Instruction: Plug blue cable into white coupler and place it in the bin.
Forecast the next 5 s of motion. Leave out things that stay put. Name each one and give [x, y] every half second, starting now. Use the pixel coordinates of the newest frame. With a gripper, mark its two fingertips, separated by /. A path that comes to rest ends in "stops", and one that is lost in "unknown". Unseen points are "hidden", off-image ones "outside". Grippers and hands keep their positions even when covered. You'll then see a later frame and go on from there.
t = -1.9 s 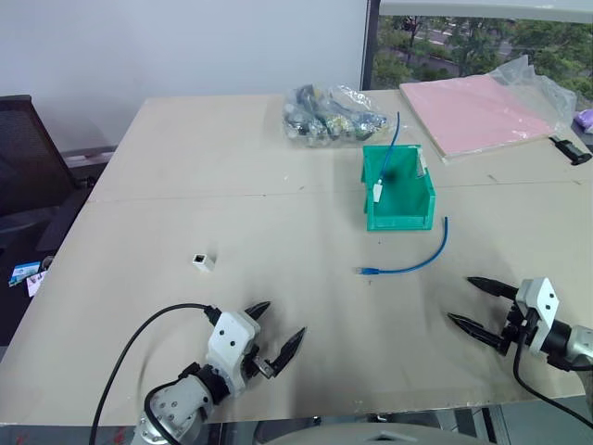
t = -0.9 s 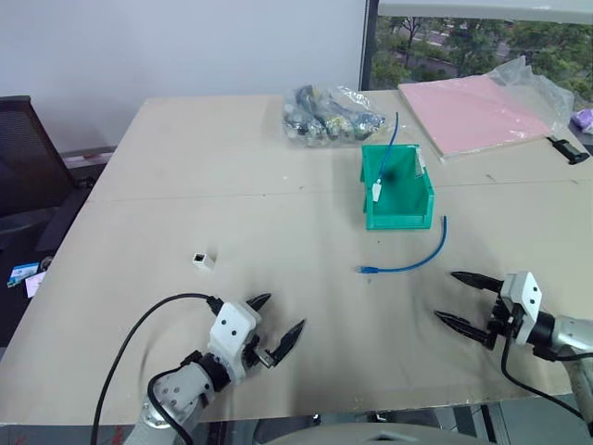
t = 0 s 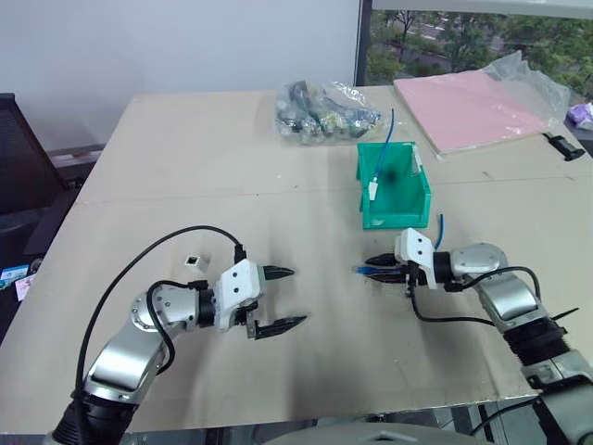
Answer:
blue cable: [413, 266] [410, 274] [410, 280] [410, 278] [413, 277] [417, 243] [430, 219] [435, 212] [448, 202] [453, 192] [439, 190]
left gripper: [295, 273]/[307, 317] [314, 265]/[323, 309] [342, 260]/[347, 301] [360, 261]/[362, 301] [366, 272]/[368, 287] [386, 251]/[386, 256] [392, 237]/[391, 241] [392, 234]/[392, 238] [364, 230]/[378, 248] [230, 221]/[274, 234] [193, 265]/[236, 263]
right gripper: [364, 261]/[364, 274] [376, 254]/[371, 286] [413, 253]/[401, 298] [438, 266]/[428, 317] [437, 279]/[428, 326] [407, 255]/[393, 281] [397, 232]/[390, 240] [395, 224]/[391, 229] [408, 214]/[404, 219] [413, 208]/[409, 212] [398, 209]/[394, 214]

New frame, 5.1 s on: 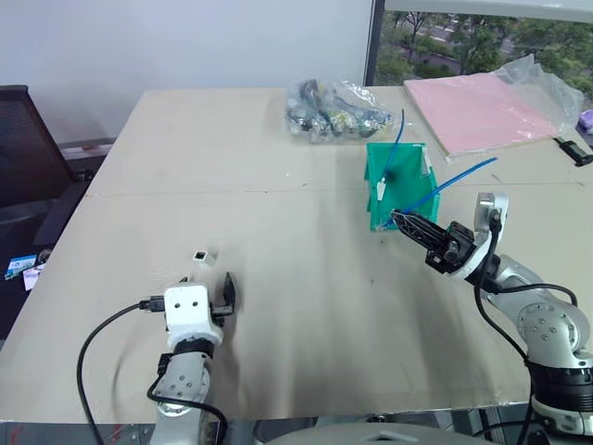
blue cable: [435, 190] [433, 185] [435, 186] [439, 181] [412, 189] [395, 197] [407, 206] [400, 203] [387, 202] [391, 213] [395, 212]
white coupler: [203, 262] [203, 262] [204, 257] [250, 238] [346, 257] [357, 261] [358, 261] [357, 261] [357, 264] [357, 269] [358, 269]
left gripper: [186, 277]/[228, 272] [195, 256]/[224, 250] [197, 250]/[213, 246] [247, 231]/[264, 232] [354, 250]/[359, 264] [365, 253]/[370, 270] [365, 254]/[370, 270] [365, 254]/[370, 270] [365, 257]/[369, 273] [365, 263]/[369, 278] [365, 263]/[369, 278]
right gripper: [394, 210]/[390, 214] [391, 203]/[387, 208] [393, 205]/[389, 210] [393, 202]/[389, 207] [364, 229]/[361, 237] [356, 245]/[354, 254] [359, 246]/[359, 255] [360, 246]/[359, 255] [356, 249]/[355, 258] [358, 256]/[357, 264] [358, 255]/[357, 264]

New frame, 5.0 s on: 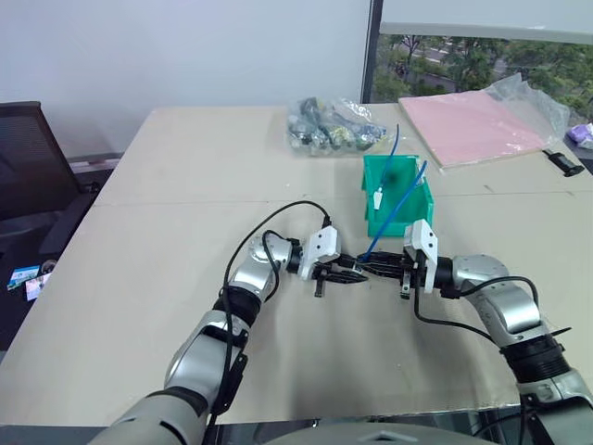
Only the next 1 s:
blue cable: [395, 212] [388, 188] [428, 99]
white coupler: [358, 269] [357, 255] [391, 173]
left gripper: [365, 263]/[369, 278] [364, 248]/[372, 283] [338, 183]/[363, 210]
right gripper: [358, 255]/[357, 264] [358, 234]/[357, 242] [397, 147]/[394, 152]

